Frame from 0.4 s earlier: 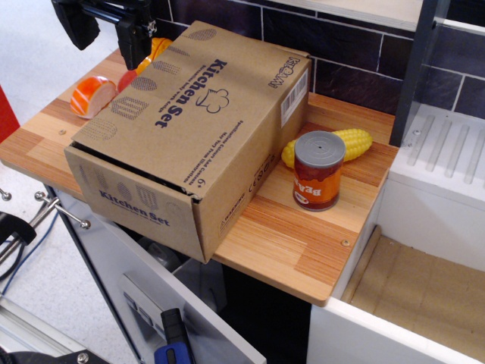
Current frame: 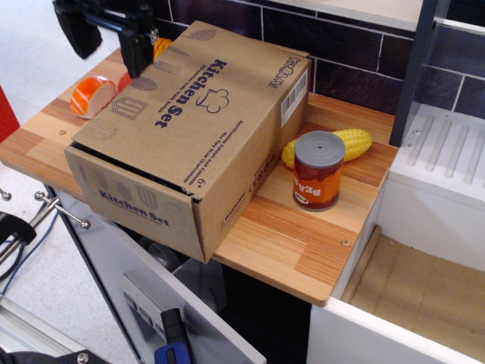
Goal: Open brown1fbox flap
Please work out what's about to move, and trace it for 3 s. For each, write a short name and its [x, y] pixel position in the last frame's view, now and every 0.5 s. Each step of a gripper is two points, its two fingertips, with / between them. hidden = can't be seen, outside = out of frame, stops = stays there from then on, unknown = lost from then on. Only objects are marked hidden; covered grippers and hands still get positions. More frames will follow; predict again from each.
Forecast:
brown cardboard box with flap: [194, 140] [195, 138] [195, 137] [197, 136] [206, 134] [211, 135] [210, 141]
black robot gripper: [85, 57]/[136, 77] [97, 67]/[147, 80] [110, 77]/[159, 84] [123, 81]/[173, 82] [140, 59]/[197, 54] [203, 30]/[264, 26] [293, 20]/[363, 30]

